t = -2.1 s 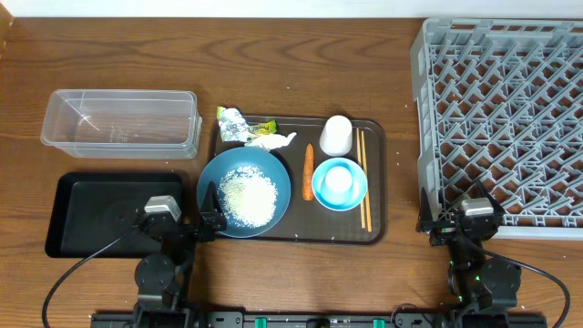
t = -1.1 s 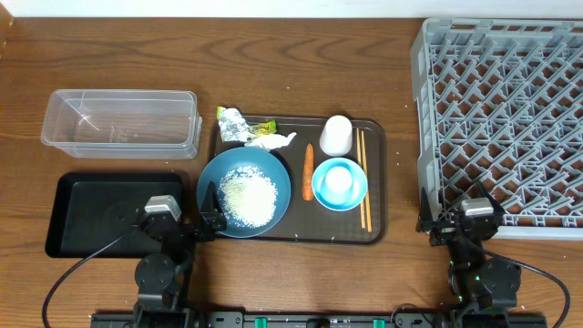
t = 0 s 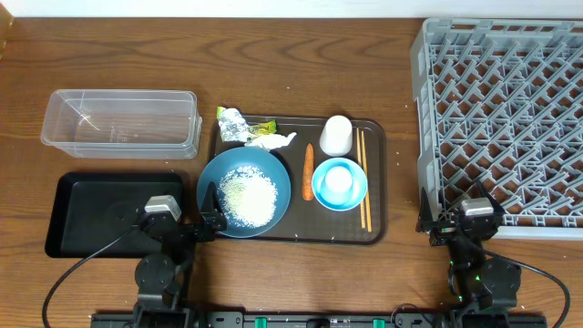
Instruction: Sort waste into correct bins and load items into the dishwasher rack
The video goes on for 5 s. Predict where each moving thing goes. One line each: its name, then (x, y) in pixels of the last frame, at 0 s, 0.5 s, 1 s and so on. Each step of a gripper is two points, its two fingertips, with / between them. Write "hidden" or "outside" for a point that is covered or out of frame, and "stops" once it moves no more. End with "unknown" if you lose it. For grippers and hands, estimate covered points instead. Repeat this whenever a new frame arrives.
robot's left gripper: (167, 189)/(211, 184) (179, 189)/(219, 185) (219, 194)/(246, 198) (227, 215)/(252, 218) (207, 213)/(242, 215) (208, 227)/(246, 218) (197, 218)/(239, 200) (228, 232)/(273, 225) (229, 235)/(277, 228) (244, 231)/(291, 229) (241, 227)/(288, 226)

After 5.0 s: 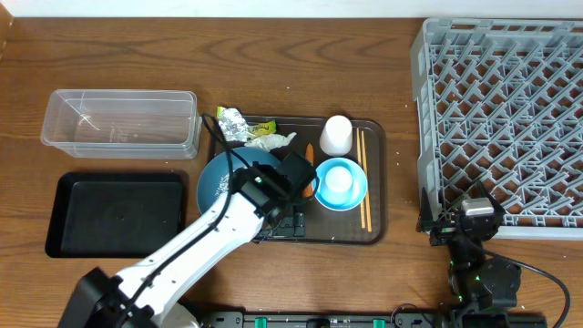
dark blue plate: (243, 192) (243, 192) (243, 192) (243, 192) (243, 192) (243, 192) (242, 192) (241, 189) (240, 185) (240, 182) (240, 180)
white rice: (248, 197) (248, 197) (248, 197) (248, 197) (248, 197) (248, 197) (247, 196) (245, 192) (245, 188) (244, 185) (244, 184)
robot's left gripper: (242, 227)/(288, 227) (233, 219)/(279, 220) (232, 207)/(277, 209) (245, 201)/(289, 206) (254, 201)/(294, 212) (255, 203)/(288, 213) (260, 205)/(282, 212) (262, 206)/(281, 212) (266, 207)/(278, 211) (268, 200)/(277, 203) (271, 201)/(281, 203)

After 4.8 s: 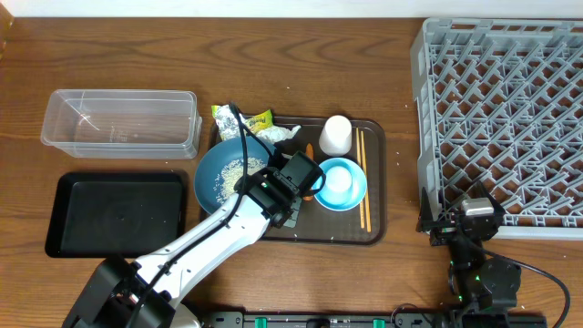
dark blue plate: (240, 180) (241, 179) (242, 180) (240, 183) (233, 195) (231, 195) (184, 185) (151, 180) (130, 181) (115, 182) (110, 182)
white rice: (243, 184) (244, 183) (244, 182) (243, 185) (234, 194) (234, 194) (182, 190) (146, 192) (136, 202) (127, 207) (123, 214)
crumpled white napkin: (276, 135) (276, 134) (276, 134) (274, 135) (266, 138) stops
robot's left gripper: (267, 201)/(277, 204) (267, 206)/(281, 209) (268, 207)/(282, 211) (272, 208)/(280, 211) (273, 210)/(274, 210) (273, 205)/(274, 205) (239, 188)/(240, 189) (195, 178)/(197, 178) (168, 159)/(170, 158) (143, 154)/(144, 153) (122, 155)/(123, 154)

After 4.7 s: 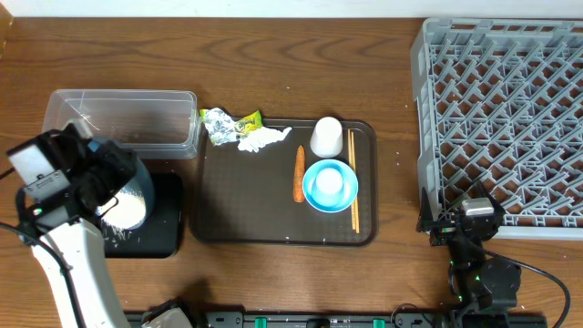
dark blue plate: (110, 182) (109, 182) (108, 182) (105, 182) (105, 181) (115, 178) (136, 182) (164, 190) (193, 200) (229, 192) (240, 193)
white rice: (122, 210) (124, 216) (126, 223) stops
robot's left gripper: (132, 153)/(132, 153) (118, 153)/(118, 152) (97, 159)/(96, 158) (89, 157)/(89, 156) (87, 155)/(87, 154) (94, 153)/(94, 153) (120, 155)/(120, 154) (183, 183)/(184, 183) (220, 187)/(220, 187) (268, 179)/(269, 179) (278, 188)/(279, 188)

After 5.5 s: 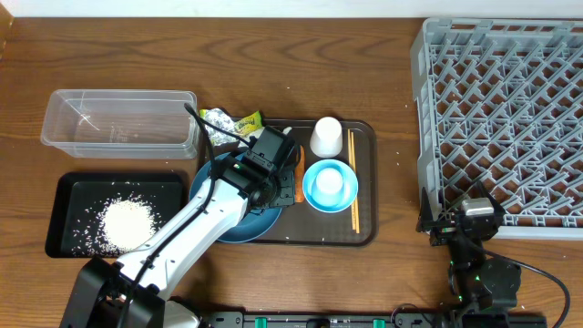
robot's left gripper: (274, 194)/(284, 193) (286, 197)/(296, 197) (224, 191)/(256, 184) (188, 205)/(236, 191) stops
robot's right gripper: (424, 189)/(476, 184) (424, 189)/(476, 184) (424, 189)/(476, 184) (424, 189)/(476, 184) (406, 193)/(453, 178) (381, 234)/(387, 211) (379, 231)/(389, 221) (398, 183)/(433, 184) (331, 178)/(374, 166) (309, 182)/(350, 167) (309, 183)/(345, 172)

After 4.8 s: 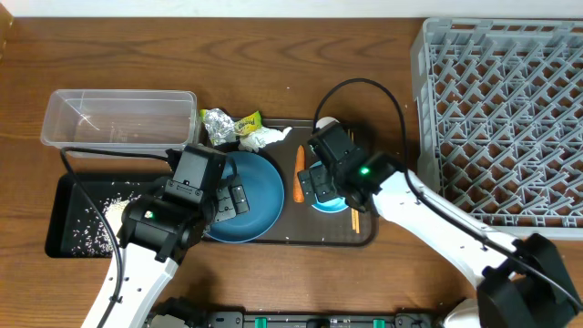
pale blue cup: hidden hidden hidden hidden (525, 126) (531, 133) (527, 146) (522, 151) stops
robot's right gripper: (306, 184)/(346, 170) (308, 188)/(341, 178) (313, 186)/(338, 179) (329, 166)/(357, 162) (489, 120)/(518, 135) (549, 118)/(575, 141) (540, 115)/(575, 146) (467, 97)/(502, 119) (335, 128)/(376, 124) (313, 127)/(352, 120) (314, 133)/(345, 126)

